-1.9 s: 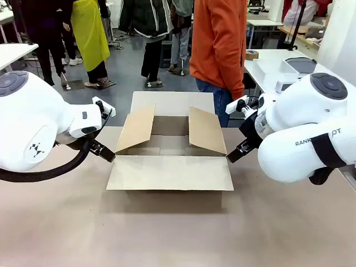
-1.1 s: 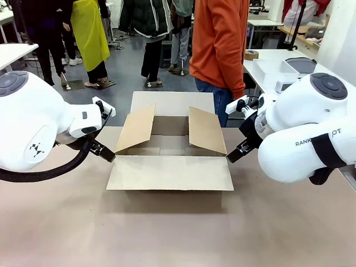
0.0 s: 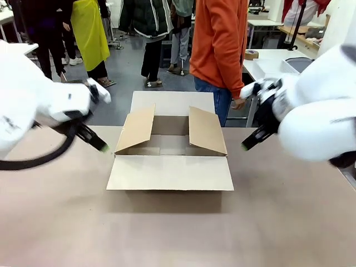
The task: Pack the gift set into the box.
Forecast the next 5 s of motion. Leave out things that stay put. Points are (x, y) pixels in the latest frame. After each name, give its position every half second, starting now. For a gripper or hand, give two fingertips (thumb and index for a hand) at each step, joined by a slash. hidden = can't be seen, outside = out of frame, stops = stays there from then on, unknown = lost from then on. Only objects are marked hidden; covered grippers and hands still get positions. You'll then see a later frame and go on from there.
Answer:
hand on the left: (243, 107)/(234, 109) (256, 82)/(248, 88) (287, 83)/(289, 84) (299, 80)/(305, 82) outside outside outside outside outside outside outside
robot's left gripper: (104, 150)/(87, 135) (12, 113)/outside outside outside outside (98, 102)/(74, 112) (131, 115)/(102, 122) (135, 112)/(107, 118) (163, 113)/(134, 112) (163, 128)/(138, 124) (150, 130)/(125, 123)
robot's right gripper: (264, 134)/(245, 146) (328, 124)/(311, 117) outside outside outside/(353, 115) (258, 126)/(236, 119) (220, 132)/(194, 131) stops

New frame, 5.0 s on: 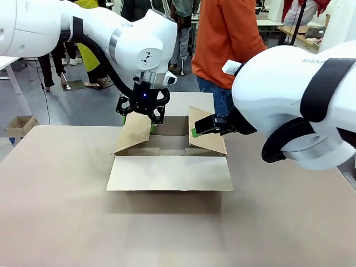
hand on the left: outside outside outside outside outside (321, 53)/(328, 56) outside (276, 67)/(282, 69) outside outside outside
robot's left gripper: (150, 130)/(125, 123) (147, 128)/(122, 121) (130, 114)/(102, 108) (109, 108)/(81, 109) (105, 116)/(81, 122) (105, 124)/(84, 135) (105, 120)/(84, 130) stops
robot's right gripper: (220, 133)/(194, 133) (220, 133)/(194, 133) (220, 133)/(194, 133) (220, 133)/(195, 133) (220, 133)/(195, 133) (220, 133)/(195, 133) (220, 126)/(194, 130) (224, 106)/(197, 113) (203, 120)/(177, 127) (198, 125)/(174, 132) (211, 126)/(188, 134)

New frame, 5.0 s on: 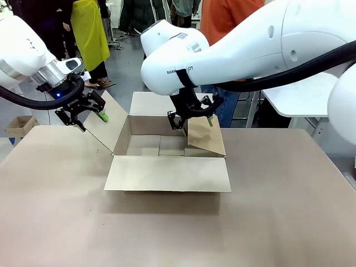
white plastic basket: hidden (283, 69) (283, 69) (283, 69) (283, 69) (283, 69) hidden hidden (265, 78) (246, 78) (215, 78)
grey zippered pouch: hidden (301, 65) hidden hidden hidden hidden hidden hidden (271, 75) (253, 74) (223, 73)
hand on the left: outside outside outside outside outside (283, 74)/(288, 77) outside outside (238, 71)/(239, 83) (219, 69)/(218, 80) (186, 65)/(182, 74)
robot's right gripper: (211, 126)/(188, 134) (227, 113)/(202, 122) (252, 115)/(226, 120) (262, 124)/(236, 123) (260, 121)/(234, 121) stops

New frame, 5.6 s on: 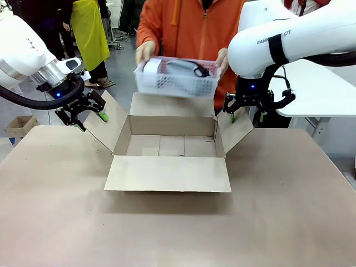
white plastic basket: (177, 77) (173, 106) (168, 134) (167, 140) (167, 140) (167, 140) (167, 140) (167, 140) (167, 140) (167, 140) hidden
white digital clock: (151, 70) (146, 102) (142, 133) (141, 140) (141, 140) (141, 140) (141, 140) (141, 140) hidden hidden hidden
grey zippered pouch: (186, 72) (182, 103) (178, 135) (177, 141) (177, 141) (177, 141) (177, 141) (177, 141) (177, 141) (177, 141) hidden
hand on the left: (147, 60)/(139, 67) (148, 83)/(135, 92) (149, 105)/(131, 117) outside outside outside outside (137, 107)/(135, 121) (137, 108)/(140, 128) (104, 124)/(121, 137) (120, 136)/(121, 149)
hand on the right: (217, 64)/(221, 75) (206, 86)/(214, 98) (195, 107)/(208, 121) (211, 110)/(215, 118) outside outside outside (195, 105)/(195, 118) (209, 106)/(204, 117) (208, 118)/(219, 129) (197, 119)/(208, 123)
robot's left gripper: (105, 120)/(84, 130) (105, 120)/(84, 130) (105, 120)/(84, 130) (105, 120)/(85, 130) (38, 89)/(43, 112) outside/(12, 120) outside/(12, 120) outside/(12, 120) outside/(1, 124) outside/(13, 117) outside/(13, 118)
robot's right gripper: (260, 121)/(233, 121) (260, 121)/(233, 121) (260, 121)/(233, 121) (259, 120)/(233, 120) (278, 101)/(258, 89) (303, 133)/(302, 107) (302, 124)/(300, 99) stops

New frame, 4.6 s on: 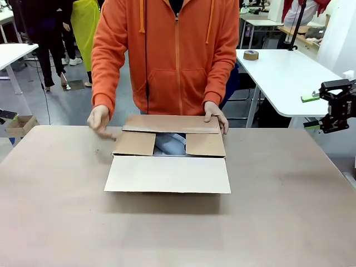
brown cardboard box: (169, 149) (170, 148) (172, 156) (170, 163) stops
hand on the left: (96, 128)/(116, 139) (126, 138)/(123, 151) (137, 132)/(124, 144) (144, 123)/(128, 133) (147, 122)/(131, 132) stops
hand on the right: (206, 121)/(222, 132) (194, 119)/(204, 121) (192, 130)/(201, 133) (198, 140)/(207, 150) (196, 132)/(206, 145) (194, 121)/(202, 133) stops
robot's left gripper: outside/(13, 117) outside/(13, 118) outside/(13, 118) outside/(13, 118) outside/(13, 118) (20, 103)/(47, 117) (74, 129)/(95, 121) (73, 130)/(95, 121) (121, 133)/(131, 117) (141, 146)/(147, 126) (147, 156)/(152, 136)
robot's right gripper: (303, 125)/(301, 101) (303, 125)/(301, 101) (303, 125)/(301, 101) (303, 125)/(301, 101) (303, 125)/(301, 101) (269, 123)/(265, 106) (215, 126)/(213, 131) (216, 122)/(215, 131) (182, 118)/(189, 139) (179, 122)/(182, 140) (183, 134)/(186, 149)

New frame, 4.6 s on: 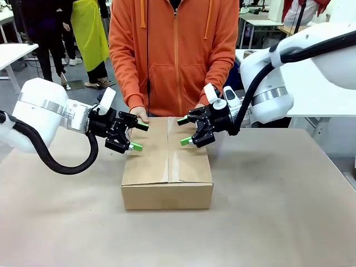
brown tape roll: (251, 55) (251, 55) (251, 55) (251, 55) (251, 55) (251, 55) (251, 54) (245, 50) (215, 64) (190, 77) (183, 84)
hand on the left: (147, 122)/(131, 134) (147, 122)/(131, 134) (147, 122)/(131, 134) outside outside outside (199, 103)/(193, 105) (225, 66)/(222, 73) (198, 57)/(195, 63) (176, 54)/(173, 59) (177, 93)/(174, 99)
hand on the right: (194, 121)/(202, 133) (194, 121)/(202, 133) (194, 121)/(202, 133) outside outside outside (245, 52)/(251, 51) (241, 46)/(248, 44) (210, 55)/(217, 60) (185, 63)/(192, 75) (183, 72)/(188, 82)
robot's left gripper: (143, 148)/(148, 128) (147, 155)/(151, 136) stops
robot's right gripper: (179, 124)/(181, 142) (184, 135)/(187, 149) stops

